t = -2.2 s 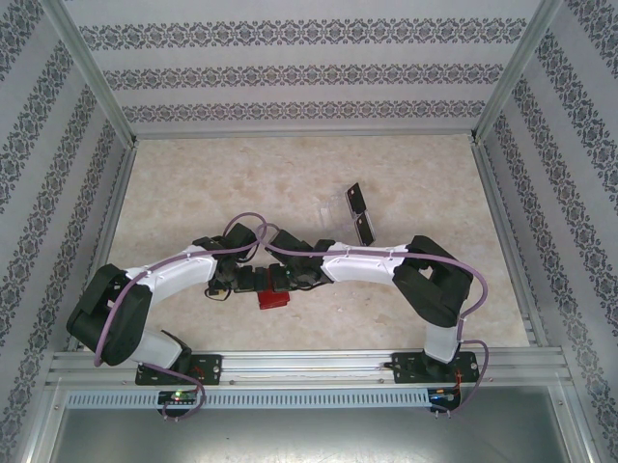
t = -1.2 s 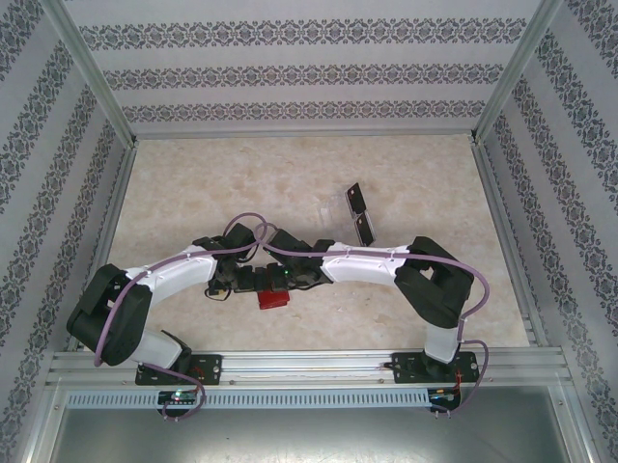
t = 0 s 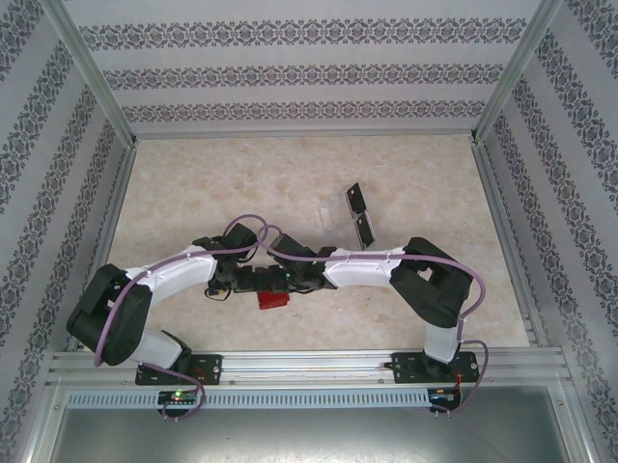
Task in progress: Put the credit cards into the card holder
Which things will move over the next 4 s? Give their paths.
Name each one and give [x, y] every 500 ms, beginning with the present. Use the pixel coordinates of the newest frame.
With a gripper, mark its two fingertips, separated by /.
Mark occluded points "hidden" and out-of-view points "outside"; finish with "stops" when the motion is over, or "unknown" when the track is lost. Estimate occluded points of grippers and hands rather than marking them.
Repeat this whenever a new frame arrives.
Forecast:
robot's left gripper: [227, 289]/[260, 287] [227, 289]/[260, 287] [227, 289]/[260, 287] [228, 288]/[261, 286] [223, 247]/[257, 242] [172, 216]/[209, 212] [166, 223]/[201, 222] [176, 216]/[211, 219] [186, 221]/[218, 223]
robot's right gripper: [273, 286]/[274, 286] [275, 287]/[275, 287] [273, 286]/[278, 286] [275, 283]/[291, 282] [288, 242]/[321, 242] [415, 191]/[450, 207] [424, 213]/[458, 222] [407, 209]/[440, 213] [409, 206]/[443, 210]

